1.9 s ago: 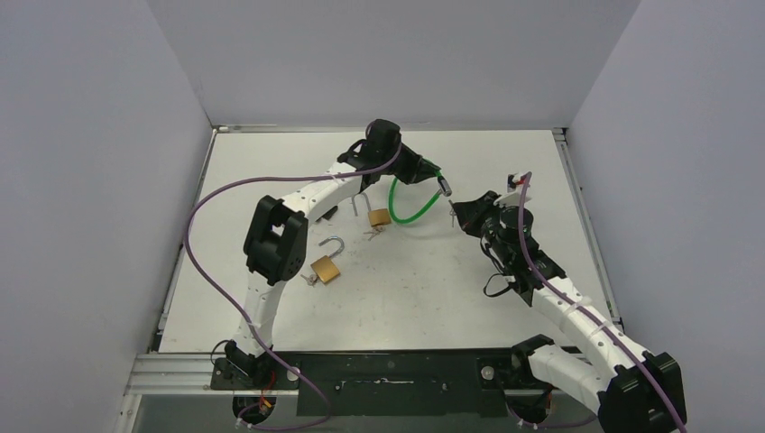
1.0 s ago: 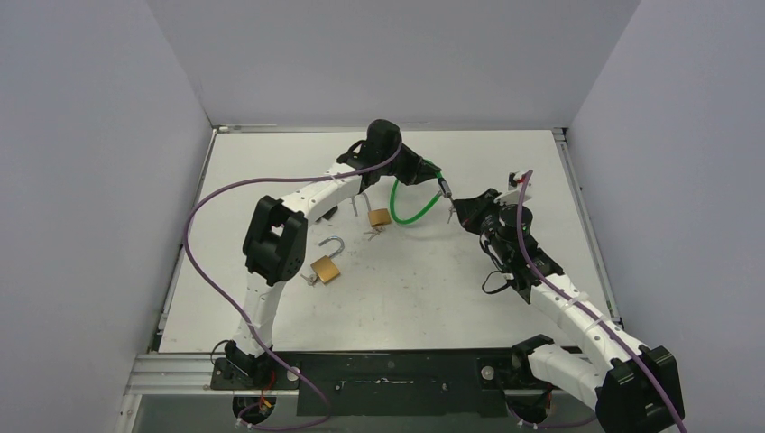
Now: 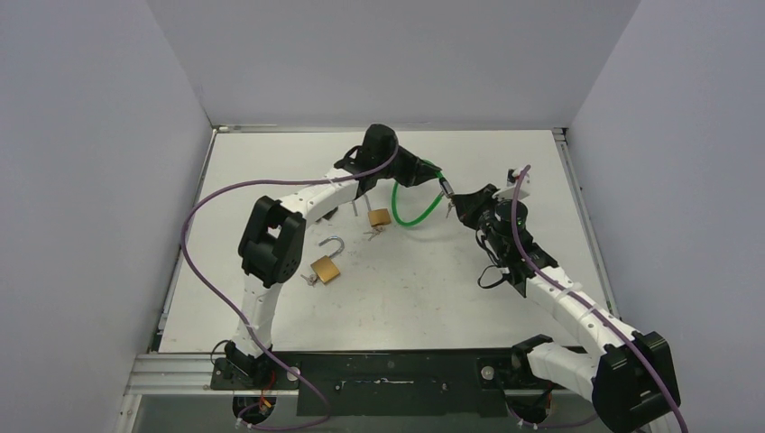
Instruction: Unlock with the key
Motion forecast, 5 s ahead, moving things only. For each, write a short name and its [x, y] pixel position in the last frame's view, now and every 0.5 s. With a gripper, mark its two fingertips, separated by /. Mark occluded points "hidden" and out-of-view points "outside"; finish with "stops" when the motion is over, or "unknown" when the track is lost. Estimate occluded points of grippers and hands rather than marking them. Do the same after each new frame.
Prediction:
green cable lock: [421, 195] [430, 192] [431, 191] [430, 191] [430, 191] [427, 191] [424, 186] [435, 177] [447, 172] stops
robot's left gripper: [442, 172]/[442, 171] [445, 169]/[445, 169] [444, 169]/[444, 168] [444, 170]/[444, 170] [443, 171]/[443, 170] [442, 172]/[442, 171] [435, 167]/[435, 167] [445, 154]/[445, 153] [455, 151]/[455, 150] stops
robot's right gripper: [456, 197]/[456, 197] [458, 187]/[470, 194] [458, 201]/[468, 206] [455, 208]/[463, 211] [456, 203]/[462, 205] [455, 203]/[455, 203] [453, 197]/[453, 197] [455, 189]/[455, 189] [468, 178]/[462, 192] [474, 178]/[482, 186] [465, 188]/[465, 189]

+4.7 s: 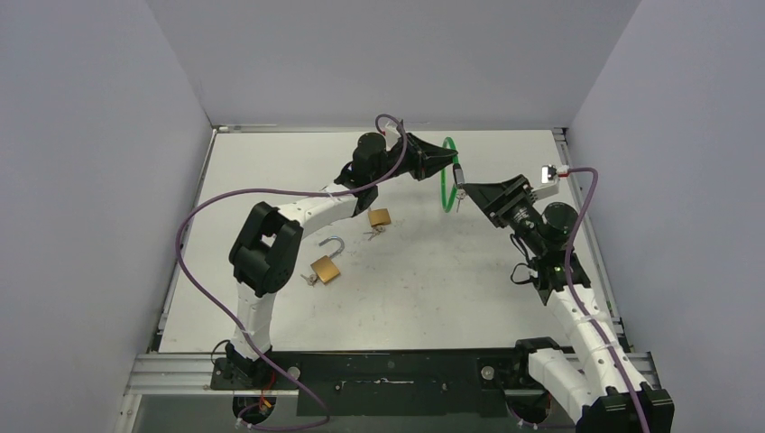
green cable lock: [452, 175] [452, 171] [453, 163] [450, 170] [448, 176] [449, 200] [451, 204] [449, 207] [445, 211] stops
small silver keys: [460, 197] [460, 194] [462, 181] [457, 177] [452, 188] [452, 193] [457, 196] [453, 214] [447, 237] [442, 258] [445, 263]
robot's left gripper: [458, 153]/[458, 153] [457, 150]/[457, 149] [456, 137]/[456, 136] [451, 144]/[451, 143] [450, 153]/[450, 152] [451, 156]/[451, 155] [455, 154]/[455, 153] [463, 175]/[463, 174] [424, 218]/[425, 215] [411, 233]/[413, 231] [425, 232]/[426, 231]
robot's right gripper: [466, 186]/[471, 192] [463, 188]/[463, 188] [476, 172]/[468, 181] [469, 181]/[483, 179] [447, 194]/[457, 189] [448, 199]/[452, 197] [462, 204]/[480, 201] [505, 200]/[525, 212] [489, 211]/[506, 222] [481, 214]/[497, 225] [479, 215]/[495, 226]

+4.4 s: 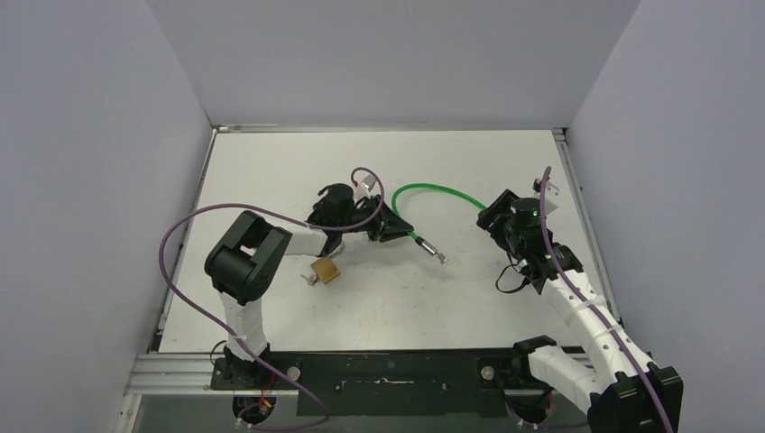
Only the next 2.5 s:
robot's left gripper: [412, 231]/[413, 229] [424, 230]/[425, 229] [410, 248]/[419, 246] [389, 227]/[414, 227] [308, 206]/[344, 205] [233, 229]/[273, 219]
robot's right gripper: [482, 214]/[498, 225] [479, 215]/[495, 226] [480, 216]/[496, 227] [489, 212]/[514, 227] [524, 196]/[556, 220] [536, 204]/[567, 232]

